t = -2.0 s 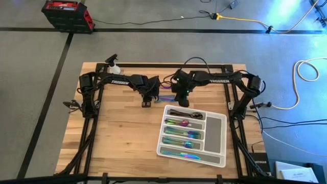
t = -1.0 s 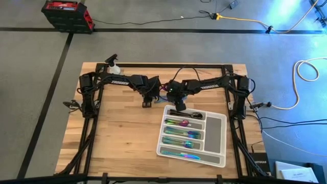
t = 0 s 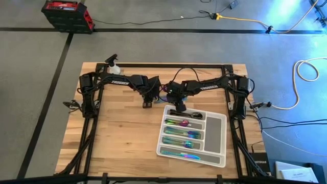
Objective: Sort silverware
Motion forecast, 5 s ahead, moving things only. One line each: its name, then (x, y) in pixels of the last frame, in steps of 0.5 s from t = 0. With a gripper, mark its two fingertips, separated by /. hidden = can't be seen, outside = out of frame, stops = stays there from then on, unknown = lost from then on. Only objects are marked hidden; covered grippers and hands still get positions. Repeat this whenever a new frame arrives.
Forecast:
robot's right gripper: (172, 104)/(171, 99) (172, 101)/(172, 100) stops

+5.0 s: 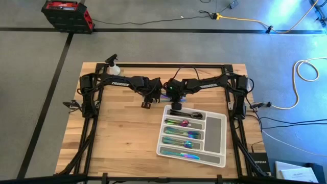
robot's right gripper: (171, 99)/(171, 99) (171, 99)/(171, 99) (169, 98)/(169, 98) (166, 96)/(166, 96) (166, 99)/(166, 96) (166, 98)/(166, 95) (166, 99)/(166, 96) (166, 100)/(165, 97) (166, 102)/(165, 99) (166, 101)/(165, 98) (164, 104)/(164, 101)

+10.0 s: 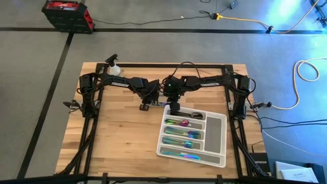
iridescent table knife: (159, 103) (158, 101) (158, 101) (157, 102) (157, 102) (160, 98) (166, 94) (176, 102) (184, 123) stops
robot's left gripper: (149, 100)/(149, 101) (147, 99)/(147, 100) (148, 101)/(148, 102) (148, 101)/(148, 103) (147, 101)/(147, 103) (152, 96)/(152, 98) (156, 93)/(156, 94) (167, 98)/(167, 100) (173, 120)/(173, 121) (167, 125)/(167, 126) (168, 121)/(168, 121)
robot's right gripper: (167, 102)/(167, 102) (167, 98)/(167, 98) (165, 97)/(165, 97) (168, 98)/(168, 98) (169, 93)/(169, 93) (172, 83)/(172, 83) (188, 64)/(188, 64) (204, 59)/(204, 59) (208, 66)/(208, 66) (198, 86)/(198, 86) (197, 112)/(197, 110)

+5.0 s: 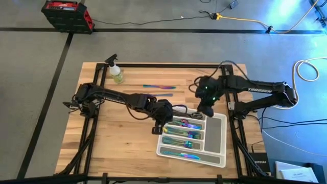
white cutlery tray: (192, 136) (192, 136) (192, 136) (192, 136) (191, 137) (191, 138) (191, 139) (191, 141) (191, 145) stops
robot's left gripper: (168, 121)/(168, 121) (169, 113)/(169, 113) (166, 117)/(166, 118) (166, 121)/(166, 121) (166, 120)/(166, 121) (166, 120)/(166, 121) (166, 120)/(166, 121) (166, 120)/(166, 121) (166, 120)/(166, 121) (166, 120)/(166, 121) (173, 119)/(173, 119)
robot's right gripper: (197, 112)/(197, 110) (198, 125)/(198, 122) (197, 126)/(197, 123) (194, 128)/(194, 125) (192, 130)/(193, 127) (192, 130)/(192, 127) (191, 130)/(192, 126) (192, 135)/(192, 131) (195, 140)/(195, 137) (192, 137)/(192, 134) (193, 135)/(193, 132)

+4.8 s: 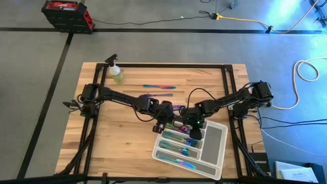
iridescent table knife: (180, 122) (181, 121) (181, 121) (181, 121) (181, 121) (181, 121) (184, 123) (185, 126) (185, 128) (185, 127) (187, 125)
robot's left gripper: (169, 120)/(169, 121) (172, 123)/(172, 123) (172, 124)/(171, 127) (172, 124)/(171, 128) (171, 125)/(170, 128) (170, 126)/(170, 127) (172, 122)/(172, 122) (172, 122)/(172, 122) (172, 126)/(172, 126) (172, 128)/(171, 129) (177, 127)/(177, 127)
robot's right gripper: (192, 138)/(192, 134) (196, 124)/(197, 120) (198, 120)/(200, 116) (200, 121)/(201, 117) (200, 121)/(202, 117) (201, 121)/(202, 117) (201, 120)/(202, 116) (199, 123)/(200, 119) (189, 124)/(189, 123) (196, 124)/(196, 124) (192, 133)/(192, 133)

